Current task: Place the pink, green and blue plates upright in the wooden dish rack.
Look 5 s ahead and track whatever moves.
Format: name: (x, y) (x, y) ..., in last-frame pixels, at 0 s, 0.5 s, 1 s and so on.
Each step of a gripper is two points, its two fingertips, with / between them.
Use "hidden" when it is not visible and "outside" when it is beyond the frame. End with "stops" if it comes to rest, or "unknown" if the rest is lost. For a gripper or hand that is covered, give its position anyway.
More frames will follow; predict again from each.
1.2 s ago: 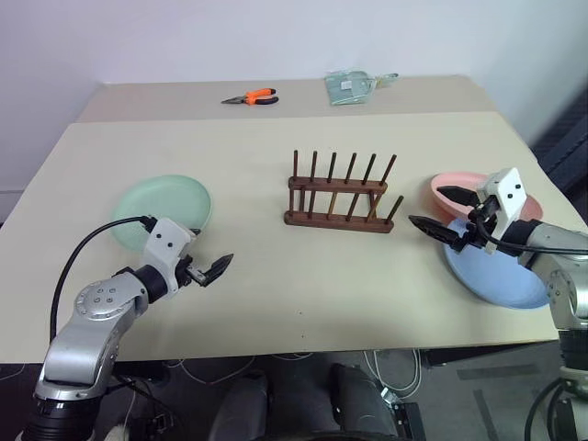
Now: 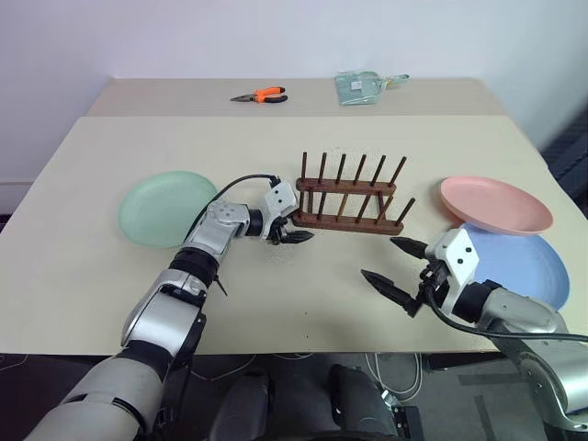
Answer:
wooden dish rack: (350, 199) (348, 213) (354, 236) (352, 224) (347, 202) (349, 200) (349, 200) (349, 200) (347, 200) (349, 201) (351, 201)
pink plate: (496, 206) (493, 204) (496, 205) (497, 206) (494, 204) (496, 201) (488, 134) (451, 104) (414, 151) (407, 169) (409, 170)
left gripper: (314, 234)/(300, 215) (310, 256)/(302, 234) (304, 287)/(299, 263) (305, 274)/(303, 270) (313, 247)/(310, 244) (317, 250)/(314, 248) (316, 249)/(314, 246) (312, 245)/(310, 242) (286, 220)/(264, 208) (175, 208)/(129, 196) (129, 223)/(106, 216)
right gripper: (360, 270)/(390, 239) (385, 280)/(409, 251) (401, 287)/(414, 271) (396, 263)/(400, 259) (420, 232)/(432, 216) (474, 226)/(489, 204) (475, 166)/(480, 159) (440, 127)/(447, 124) (445, 97)/(484, 80) (360, 169)/(395, 128) (294, 241)/(311, 191)

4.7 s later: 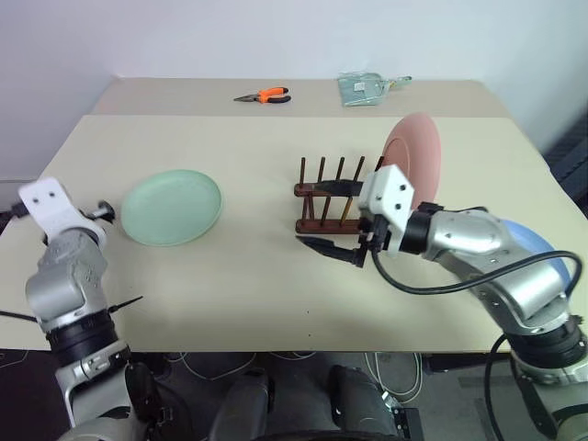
pink plate: (411, 170) (408, 170) (401, 167) (400, 166) (402, 167) (404, 167) (402, 167) stops
green plate: (172, 208) (177, 210) (256, 157) (300, 130) (349, 129) (366, 152) (359, 168) (356, 168) stops
blue plate: (514, 266) (513, 266) (505, 261) (503, 260) (507, 261) (509, 263) (508, 261) (507, 252) (449, 140) (340, 64) (309, 137)
left gripper: (112, 211)/(60, 203) (140, 232)/(137, 225) (208, 155)/(206, 150) (230, 87)/(204, 97) (270, 205)/(252, 196) (290, 254)/(274, 236) (303, 262)/(288, 242) (312, 265)/(298, 244) (302, 256)/(288, 236) (268, 245)/(253, 229) (251, 249)/(236, 234)
right gripper: (295, 236)/(312, 186) (293, 243)/(310, 195) (304, 196)/(308, 180) (307, 177)/(304, 174) (343, 154)/(349, 152) (365, 141)/(384, 133) (423, 200)/(448, 189) (461, 250)/(477, 239) (433, 128)/(443, 122) (350, 18)/(358, 17) (316, 80)/(326, 76)

